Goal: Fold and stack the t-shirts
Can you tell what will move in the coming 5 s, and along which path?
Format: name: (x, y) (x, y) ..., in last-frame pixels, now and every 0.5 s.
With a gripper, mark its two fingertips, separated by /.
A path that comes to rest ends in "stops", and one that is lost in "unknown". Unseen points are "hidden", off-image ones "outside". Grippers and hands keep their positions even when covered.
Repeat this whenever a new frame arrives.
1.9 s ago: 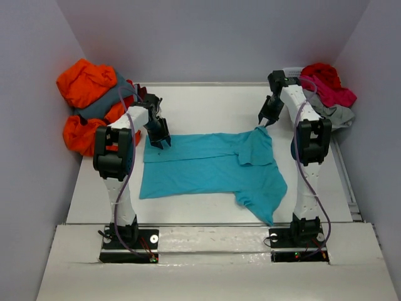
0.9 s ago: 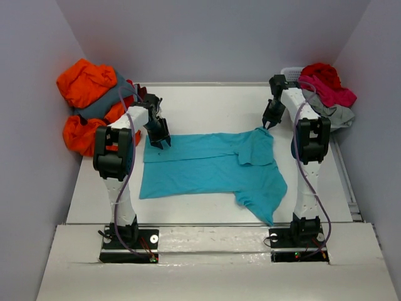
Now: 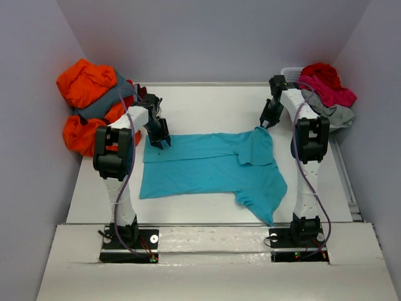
robot's right gripper: (262, 126)/(267, 128) (260, 125)/(264, 127) (261, 127)/(261, 127) (265, 128)/(265, 128) (278, 126)/(278, 126) (272, 123)/(280, 127) (271, 129)/(281, 133) (262, 150)/(271, 153) (262, 161)/(270, 164) (263, 167)/(271, 170) (267, 170)/(275, 173)

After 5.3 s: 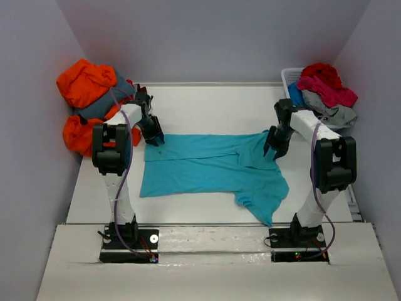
teal t-shirt: (223, 167) (223, 167) (223, 167) (223, 167) (221, 166) (218, 162) (217, 158) stops
robot's left gripper: (158, 145)/(164, 142) (158, 141)/(164, 139) (166, 141)/(172, 139) (166, 141)/(172, 139) (157, 139)/(163, 136) (156, 134)/(163, 130) (154, 130)/(161, 126) (153, 124)/(160, 120) (167, 132)/(175, 129) (167, 134)/(175, 131) (168, 136)/(176, 134)
robot's right gripper: (266, 156)/(274, 160) (263, 133)/(271, 136) (259, 120)/(266, 124) (258, 134)/(265, 136) (257, 139)/(264, 141) (253, 131)/(260, 134) (251, 121)/(258, 124) (260, 105)/(268, 109) (264, 115)/(271, 118) (262, 114)/(270, 117) (259, 116)/(266, 119)

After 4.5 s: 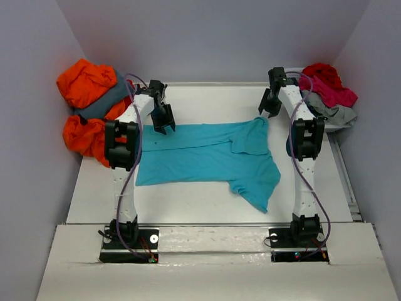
robot's right gripper: (262, 114)/(270, 117) (259, 116)/(266, 119) (259, 110)/(266, 113) (258, 116)/(265, 119) (259, 117)/(266, 120) (259, 118)/(266, 121) (261, 122)/(265, 123) (265, 121)/(265, 121) (270, 122)/(270, 122) (272, 123)/(274, 123) (273, 123)/(277, 125)

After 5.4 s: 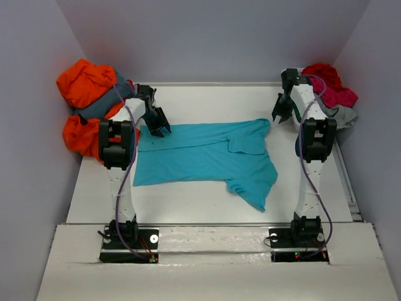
robot's left gripper: (163, 137)/(170, 132) (162, 137)/(169, 132) (162, 137)/(169, 132) (162, 137)/(169, 132) (162, 136)/(169, 132) (162, 137)/(169, 132) (155, 139)/(163, 135) (155, 139)/(163, 135) (156, 141)/(164, 138) stops
robot's right gripper: (276, 121)/(281, 123) (275, 126)/(280, 128) (260, 142)/(265, 144) (261, 151)/(266, 153) (259, 153)/(263, 154) (260, 149)/(260, 149) (259, 136)/(259, 136) (256, 108)/(256, 108) (253, 104)/(253, 104) (242, 108)/(242, 108) (230, 122)/(230, 122)

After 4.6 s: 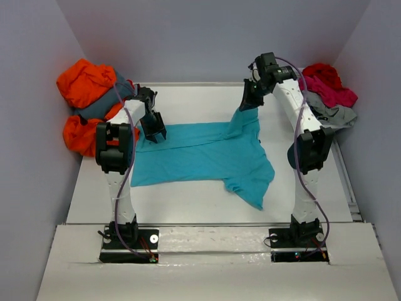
robot's left gripper: (157, 142)/(165, 139) (158, 142)/(167, 138) (159, 142)/(167, 138) (175, 140)/(184, 137) (216, 136)/(223, 136) (215, 140)/(222, 139) (203, 137)/(210, 137) (199, 135)/(207, 135) (198, 138)/(205, 138) (198, 134)/(206, 133) (198, 133)/(206, 133)
robot's right gripper: (240, 110)/(240, 110) (231, 123)/(231, 123) (244, 128)/(244, 128) (258, 132)/(258, 132) (257, 135)/(257, 135) (257, 135)/(257, 135) (245, 112)/(245, 112) (244, 114)/(244, 114) (248, 107)/(248, 107) (239, 102)/(253, 105) (243, 128)/(248, 129)

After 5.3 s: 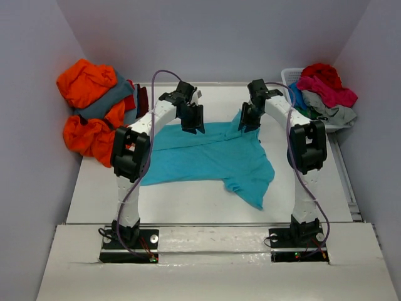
robot's left gripper: (196, 133)/(204, 132) (192, 131)/(200, 130) (191, 130)/(199, 129) (191, 130)/(199, 129) (191, 132)/(198, 131) (190, 136)/(197, 135) (190, 137)/(197, 136) (187, 142)/(195, 140) stops
robot's right gripper: (239, 130)/(244, 131) (236, 134)/(242, 135) (238, 134)/(238, 134) (238, 132)/(238, 132) (236, 141)/(236, 141) (222, 160)/(229, 160) (220, 142)/(233, 142) (228, 125)/(238, 127) (231, 122)/(240, 124) (233, 119)/(242, 121) (229, 122)/(238, 124)

